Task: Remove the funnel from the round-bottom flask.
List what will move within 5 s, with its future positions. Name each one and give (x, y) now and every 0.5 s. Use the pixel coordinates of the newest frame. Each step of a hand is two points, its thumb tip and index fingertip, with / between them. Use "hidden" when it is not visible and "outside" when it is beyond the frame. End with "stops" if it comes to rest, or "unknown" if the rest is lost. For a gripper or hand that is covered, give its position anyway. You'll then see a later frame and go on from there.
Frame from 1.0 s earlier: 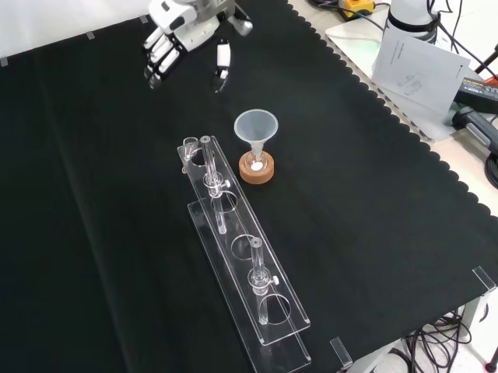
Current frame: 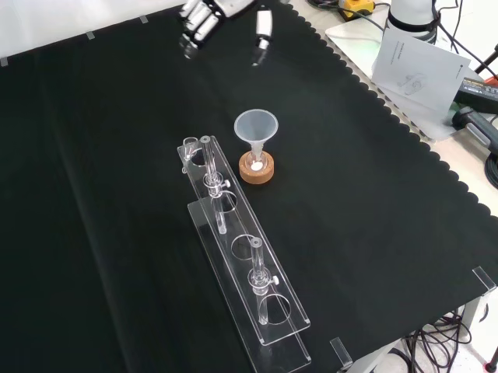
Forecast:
translucent plastic funnel: (256, 130) (256, 130) (256, 130) (256, 130) (256, 130) (256, 130) (256, 130) (257, 130) (259, 125) (259, 113) (259, 105)
white five-fingered robot hand: (256, 64)/(189, 57) (287, 80)/(222, 79) (298, 96)/(230, 100) (298, 110)/(231, 117) (297, 120)/(230, 129) (295, 127)/(230, 137) (292, 133)/(228, 143) (287, 137)/(228, 145) (284, 134)/(230, 139) (284, 124)/(229, 126) (283, 119)/(228, 117)

